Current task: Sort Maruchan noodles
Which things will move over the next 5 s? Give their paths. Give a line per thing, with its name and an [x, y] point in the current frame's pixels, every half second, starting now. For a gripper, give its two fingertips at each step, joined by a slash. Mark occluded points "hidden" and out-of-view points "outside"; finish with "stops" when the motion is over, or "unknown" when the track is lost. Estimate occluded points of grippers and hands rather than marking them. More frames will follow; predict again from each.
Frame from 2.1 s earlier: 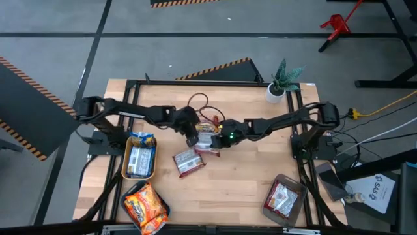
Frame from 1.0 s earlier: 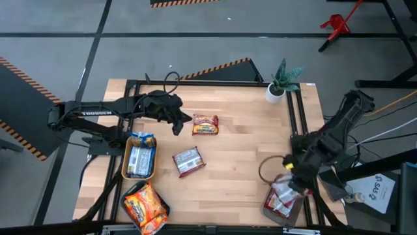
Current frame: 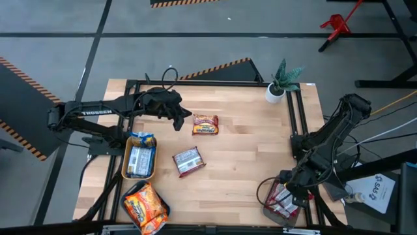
robot's left gripper: [192, 114]/[192, 114] [192, 113]/[192, 114] [194, 117]/[195, 119] [198, 122]/[199, 123] [193, 121]/[193, 121] [195, 120]/[195, 120] [201, 120]/[201, 120] [195, 123]/[195, 123] stops
robot's right gripper: [298, 200]/[299, 194] [295, 201]/[298, 191] [271, 172]/[277, 162] [230, 127]/[240, 124] [215, 124]/[224, 124] [213, 123]/[222, 124] [213, 124]/[222, 125] [210, 123]/[218, 124] [206, 120]/[214, 122] [201, 121]/[208, 124] [201, 120]/[204, 120]

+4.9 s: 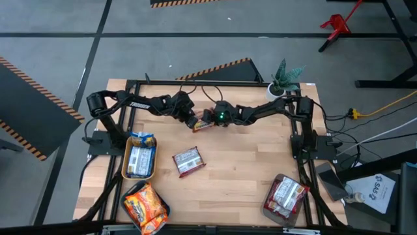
red and yellow Maruchan packet: [203, 120] [202, 119] [210, 128] [248, 153] [291, 178] [290, 190] [289, 194] stops
robot's left gripper: [196, 123]/[196, 123] [197, 121]/[197, 121] [191, 106]/[191, 106] [186, 104]/[186, 104] [186, 104]/[186, 104] [186, 100]/[186, 100] [185, 99]/[185, 99] [184, 100]/[184, 100] [185, 106]/[185, 106] [189, 140]/[189, 140] [185, 159]/[185, 159]
robot's right gripper: [202, 119]/[206, 121] [200, 122]/[202, 122] [198, 118]/[200, 118] [247, 151]/[248, 151] [287, 177]/[289, 176] [290, 193]/[292, 191] [287, 198]/[290, 194] [296, 196]/[304, 188] [294, 185]/[302, 179] [277, 145]/[281, 142] [257, 148]/[265, 144]

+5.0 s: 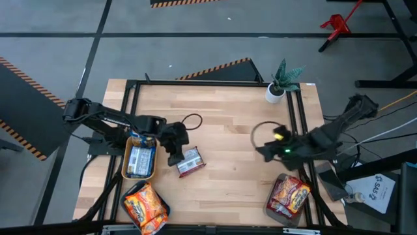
dark red noodle packet with white label: [189, 162] [189, 162] [189, 162] [189, 162] [189, 162] [192, 163] [194, 163] [196, 164] [207, 169] [255, 186] [283, 203]
robot's left gripper: [185, 159]/[185, 159] [179, 161]/[179, 161] [177, 161]/[177, 161] [175, 160]/[175, 160] [175, 159]/[175, 159] [178, 161]/[178, 161] [181, 161]/[181, 161] [183, 161]/[183, 161] [185, 159]/[185, 159] [186, 153]/[186, 153] [186, 151]/[186, 151]
robot's right gripper: [257, 148]/[265, 144] [220, 153]/[228, 150] [214, 152]/[222, 148] [208, 150]/[216, 147] [202, 156]/[210, 153] [198, 161]/[205, 159] [193, 160]/[201, 156] [193, 164]/[196, 162] [202, 168]/[204, 167] [252, 183]/[255, 181] [290, 203]/[292, 199]

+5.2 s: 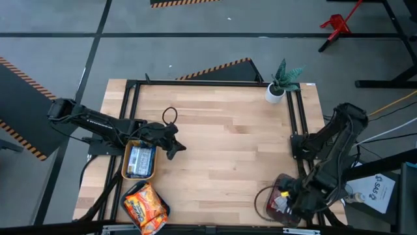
robot's left gripper: [186, 149]/[186, 149] [187, 147]/[187, 147] [187, 146]/[187, 146] [187, 146]/[187, 146] [170, 134]/[170, 134] [152, 118]/[152, 118] [161, 125]/[161, 125] [165, 126]/[165, 126] [166, 121]/[166, 121] stops
robot's right gripper: [291, 207]/[293, 203] [287, 212]/[288, 208] [284, 214]/[284, 208] [285, 223]/[286, 210] [265, 191]/[266, 178] [280, 119]/[283, 105] [268, 132]/[271, 121] [264, 129]/[270, 120] [259, 133]/[263, 122] [258, 140]/[259, 127] [258, 141]/[259, 127]

